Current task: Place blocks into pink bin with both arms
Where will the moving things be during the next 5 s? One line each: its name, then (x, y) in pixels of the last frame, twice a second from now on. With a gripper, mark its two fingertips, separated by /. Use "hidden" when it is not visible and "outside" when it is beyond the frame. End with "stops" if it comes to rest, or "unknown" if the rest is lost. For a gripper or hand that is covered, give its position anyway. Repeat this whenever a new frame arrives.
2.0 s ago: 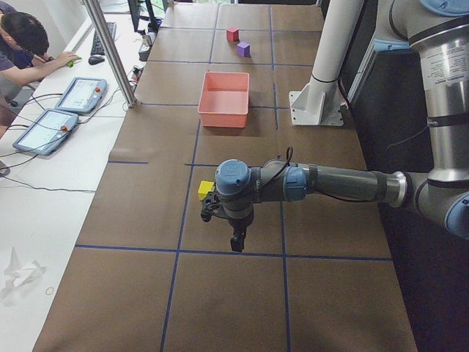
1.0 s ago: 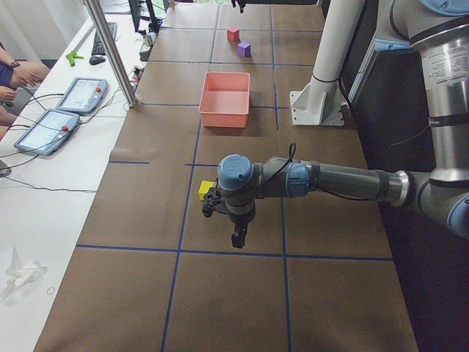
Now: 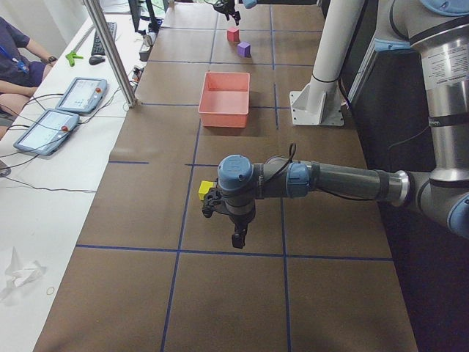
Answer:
red block: (233, 34) (233, 34) (233, 34) (231, 34) (232, 44) (234, 55) (236, 66) (234, 82) (232, 98) stops
robot's left gripper: (242, 244)/(248, 219) (242, 244)/(248, 219) (242, 244)/(248, 219) (242, 244)/(248, 219) (242, 244)/(248, 219) (241, 243)/(248, 218) (228, 232)/(237, 208) (206, 215)/(219, 193) (204, 207)/(217, 188) (207, 204)/(216, 185) (209, 198)/(215, 180)
robot's right gripper: (239, 26)/(231, 22) (238, 32)/(230, 28) (240, 36)/(232, 32) (237, 36)/(232, 34) (233, 36)/(230, 32) (232, 50)/(233, 46) (238, 71)/(241, 65) (240, 84)/(243, 77) (234, 76)/(236, 68) (228, 59)/(230, 52) (225, 42)/(224, 36)

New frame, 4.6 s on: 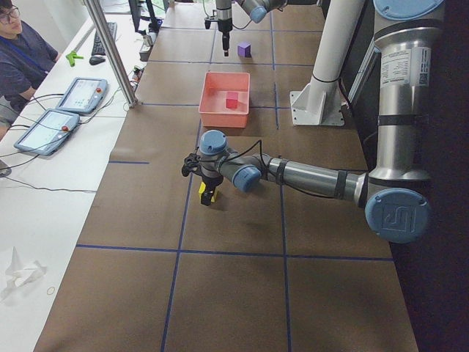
yellow block: (208, 192) (208, 192) (207, 192) (205, 186) (200, 168) (209, 149) (219, 129) (228, 110) stops
robot's left gripper: (208, 203)/(216, 185) (208, 197)/(215, 180) (209, 199)/(215, 182) (210, 200)/(216, 184) (205, 177)/(209, 168) (203, 137)/(205, 128) (227, 107)/(228, 99) (234, 104)/(236, 91) stops
robot's right gripper: (228, 57)/(228, 49) (225, 41)/(224, 34) (227, 37)/(225, 31) (228, 37)/(226, 31) (232, 33)/(230, 27) (240, 23)/(235, 18) (244, 22)/(238, 17) (247, 34)/(239, 28) (253, 45)/(244, 39) (255, 49)/(246, 43) (252, 52)/(244, 46)

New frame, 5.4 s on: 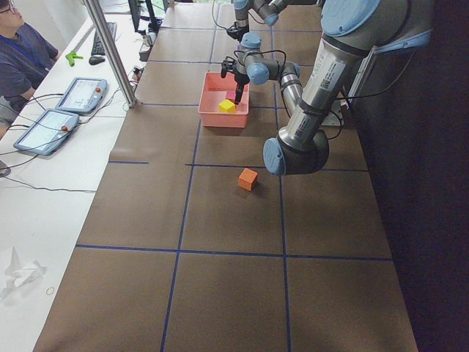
purple block: (243, 49) (241, 53) (237, 58) (232, 64) (225, 74) (219, 84) (216, 88) stops
orange block: (248, 180) (248, 180) (248, 180) (248, 180) (248, 180) (248, 180) (247, 181) (247, 181) (247, 175) (243, 149) (235, 107)
robot's left gripper: (236, 105)/(238, 92) (237, 113)/(241, 100) (235, 129)/(244, 117) (235, 148)/(248, 137) (240, 164)/(253, 152) (239, 179)/(250, 166) (239, 185)/(249, 171) (240, 189)/(247, 178) (246, 182)/(252, 173) (236, 163)/(241, 153) (230, 117)/(233, 107)
robot's right gripper: (250, 53)/(244, 49) (245, 58)/(243, 54) (240, 67)/(241, 62) (235, 69)/(238, 64) (229, 76)/(234, 69) (229, 76)/(234, 67) (229, 76)/(235, 67) (230, 75)/(235, 67) (230, 69)/(234, 61) (227, 57)/(228, 49) (229, 39)/(226, 31)

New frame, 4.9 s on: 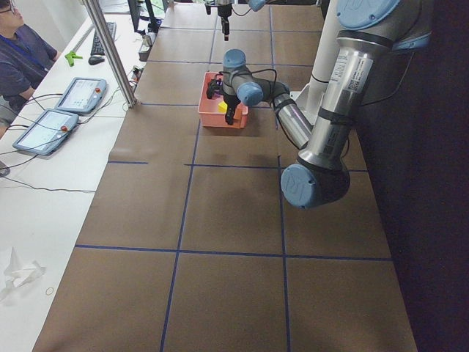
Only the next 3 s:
orange block: (235, 113) (234, 95) (234, 106) (234, 114) stops
robot's left gripper: (231, 125)/(234, 116) (233, 98)/(234, 90) (232, 99)/(233, 86) (222, 110)/(227, 97) (200, 143)/(211, 128) (190, 207)/(203, 186) (208, 250)/(218, 224)
robot's right gripper: (228, 42)/(226, 34) (231, 27)/(227, 20) (235, 20)/(230, 13) (240, 12)/(234, 5) (250, 2)/outside outside outside

